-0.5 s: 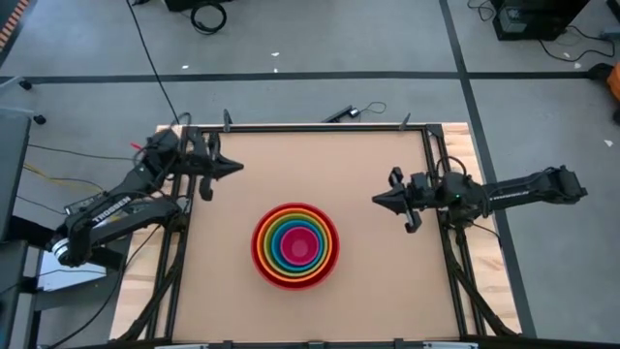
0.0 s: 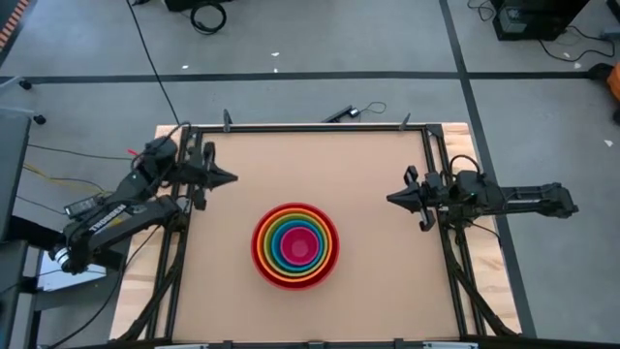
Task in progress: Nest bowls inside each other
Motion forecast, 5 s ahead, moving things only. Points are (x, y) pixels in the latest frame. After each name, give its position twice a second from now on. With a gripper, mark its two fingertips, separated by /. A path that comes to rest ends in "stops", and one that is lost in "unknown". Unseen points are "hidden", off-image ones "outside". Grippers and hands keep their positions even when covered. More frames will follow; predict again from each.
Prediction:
robot's left gripper: (236, 177)/(236, 177) (237, 190)/(237, 190) (243, 195)/(243, 195) (243, 204)/(243, 204) (243, 202)/(243, 202) (243, 206)/(243, 206) stops

